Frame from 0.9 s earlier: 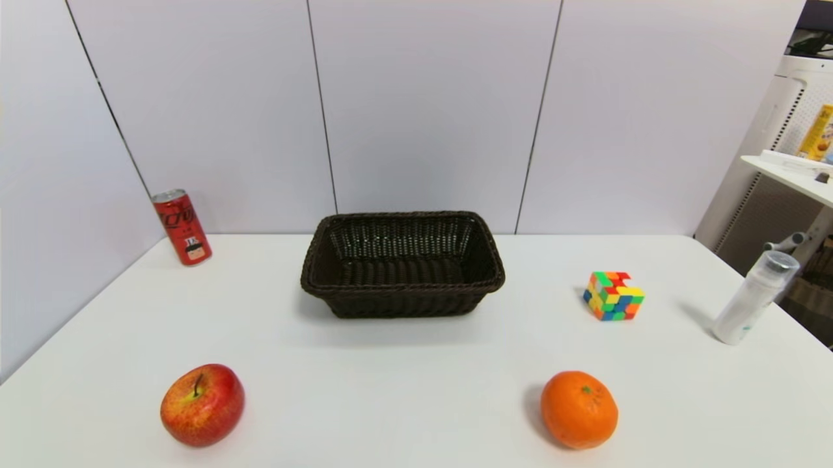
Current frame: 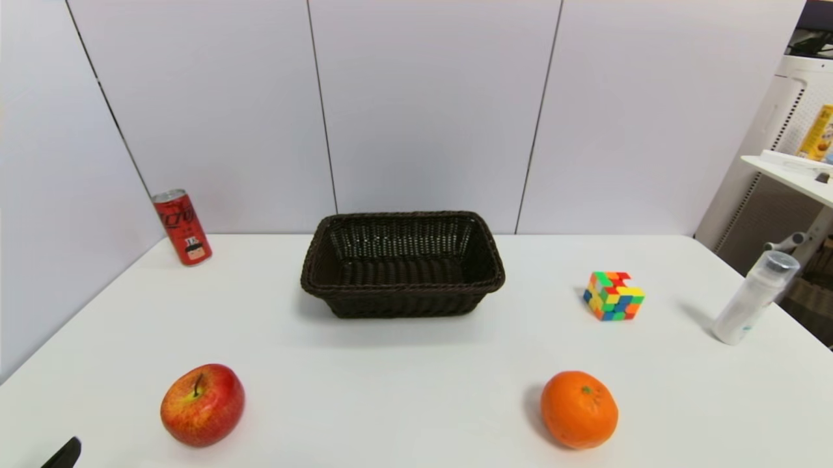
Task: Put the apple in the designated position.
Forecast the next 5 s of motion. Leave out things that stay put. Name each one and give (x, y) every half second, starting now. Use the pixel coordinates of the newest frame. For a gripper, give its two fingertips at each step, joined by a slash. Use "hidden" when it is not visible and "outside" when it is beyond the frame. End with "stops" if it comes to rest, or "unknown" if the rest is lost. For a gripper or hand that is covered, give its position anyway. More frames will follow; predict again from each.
red apple: (203, 404) (203, 404) (203, 404) (203, 404) (203, 404) (241, 345) (343, 266) (481, 234) hidden (549, 278) (540, 287)
robot's left gripper: outside/(58, 460) (167, 356)/(235, 406) (196, 350)/(261, 386) (162, 386)/(232, 415) (170, 404)/(223, 427) (196, 355)/(243, 376) (319, 253)/(363, 280) (457, 227)/(505, 254) (521, 243)/(575, 258) (531, 273)/(581, 284) (522, 277)/(567, 287)

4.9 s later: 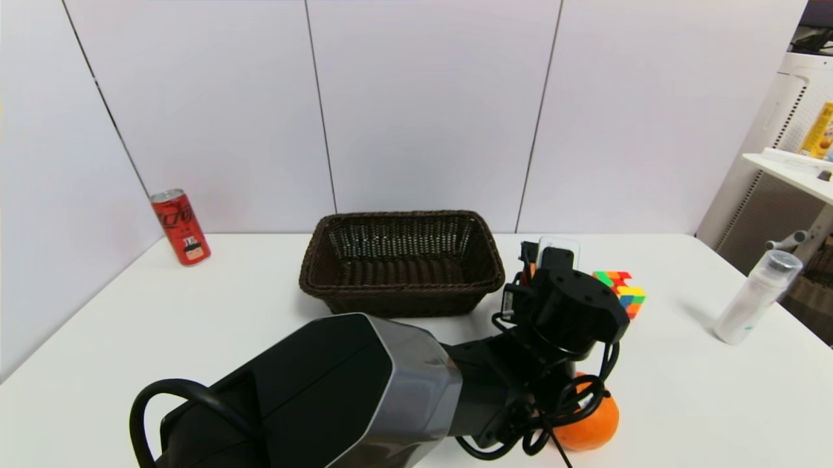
robot's left gripper: (523, 278)/(570, 288) (514, 267)/(558, 276) (515, 262)/(564, 271) (512, 260)/(571, 272) (518, 233)/(588, 255) (421, 230)/(496, 273) (135, 272)/(219, 309) outside/(55, 422) outside outside outside

